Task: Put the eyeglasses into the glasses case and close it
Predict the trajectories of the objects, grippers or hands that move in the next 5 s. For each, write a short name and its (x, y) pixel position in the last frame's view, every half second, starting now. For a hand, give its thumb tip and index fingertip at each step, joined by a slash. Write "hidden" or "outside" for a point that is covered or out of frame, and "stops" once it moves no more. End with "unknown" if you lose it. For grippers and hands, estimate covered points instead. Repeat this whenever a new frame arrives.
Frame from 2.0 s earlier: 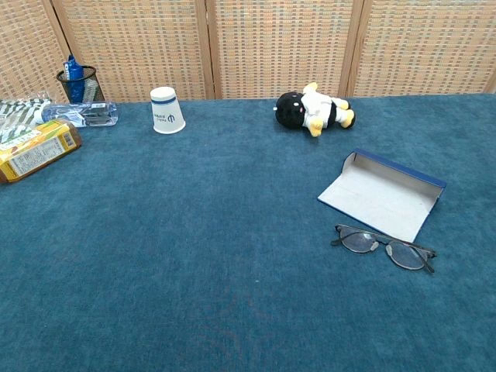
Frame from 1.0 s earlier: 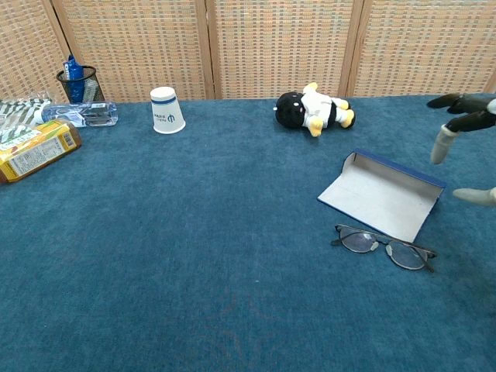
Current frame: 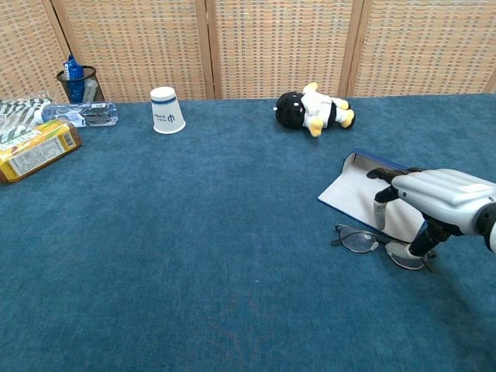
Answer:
dark-framed eyeglasses: (384, 247) (386, 250) (382, 239) (369, 205) (369, 171) (375, 187) (386, 187) stops
five-fingered robot hand: (387, 247)/(381, 229) (384, 247)/(386, 235) (375, 232)/(382, 226) (362, 199)/(371, 193) (362, 166)/(370, 160) (368, 182)/(375, 176) (381, 181)/(388, 175) (384, 179)/(386, 161) (383, 179)/(373, 133) (360, 198)/(354, 167) (358, 220)/(353, 190)

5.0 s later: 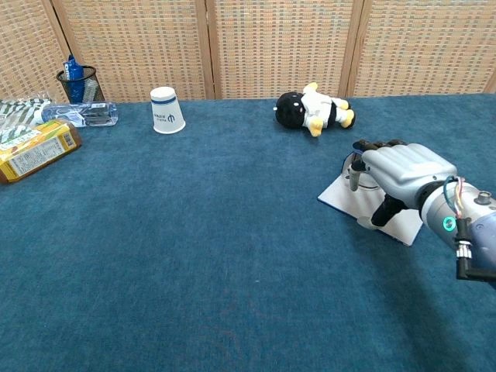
dark-framed eyeglasses: (388, 184) (388, 184) (388, 182) (388, 178) (389, 171) (390, 170) (390, 171) hidden hidden hidden hidden
blue glasses case: (384, 195) (384, 195) (384, 193) (386, 186) (387, 175) (387, 173) (388, 175) (387, 184) (383, 208) (385, 226) (389, 224)
five-fingered robot hand: (358, 220)/(353, 190) (359, 226)/(356, 197) (364, 223)/(361, 198) (369, 212)/(367, 194) (377, 184)/(375, 174) (376, 183)/(375, 173) (377, 181)/(379, 170) (377, 187)/(378, 175) (383, 207)/(380, 194) (392, 222)/(386, 210) (391, 213)/(385, 201)

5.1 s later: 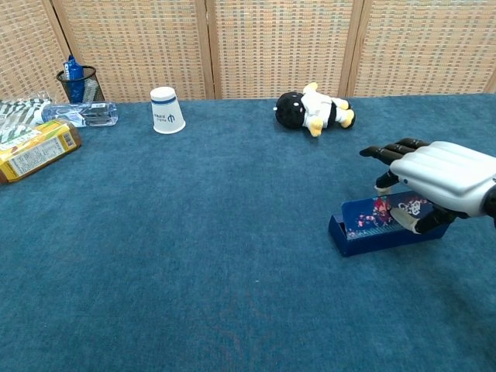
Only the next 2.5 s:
five-fingered robot hand: (391, 211)/(384, 199) (390, 206)/(378, 195) (389, 214)/(349, 150) (403, 231)/(350, 159) (396, 245)/(351, 189) (381, 233)/(358, 194)

